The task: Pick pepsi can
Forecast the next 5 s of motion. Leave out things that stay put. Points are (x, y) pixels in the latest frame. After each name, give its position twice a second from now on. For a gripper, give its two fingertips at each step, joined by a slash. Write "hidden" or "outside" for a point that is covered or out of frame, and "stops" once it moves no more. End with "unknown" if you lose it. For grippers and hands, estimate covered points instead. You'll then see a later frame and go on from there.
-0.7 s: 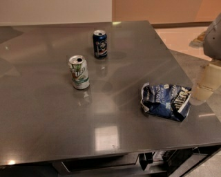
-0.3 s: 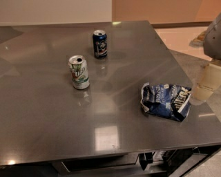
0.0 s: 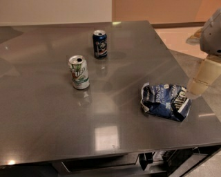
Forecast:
robot gripper: (190, 96)/(188, 41) (172, 83)/(174, 38) (153, 73)/(160, 35) (136, 65)/(147, 33) (123, 59)/(136, 31) (113, 54)/(126, 29) (104, 49)/(118, 27) (100, 49)/(114, 26) (95, 48)/(109, 26) (95, 47)/(104, 32) (99, 45)/(102, 36)

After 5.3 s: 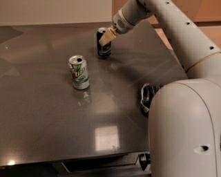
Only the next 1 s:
blue Pepsi can: (104, 43) (106, 36) (109, 29)
robot gripper: (101, 44)/(104, 35) (104, 37)/(107, 29) (108, 30)/(110, 22)

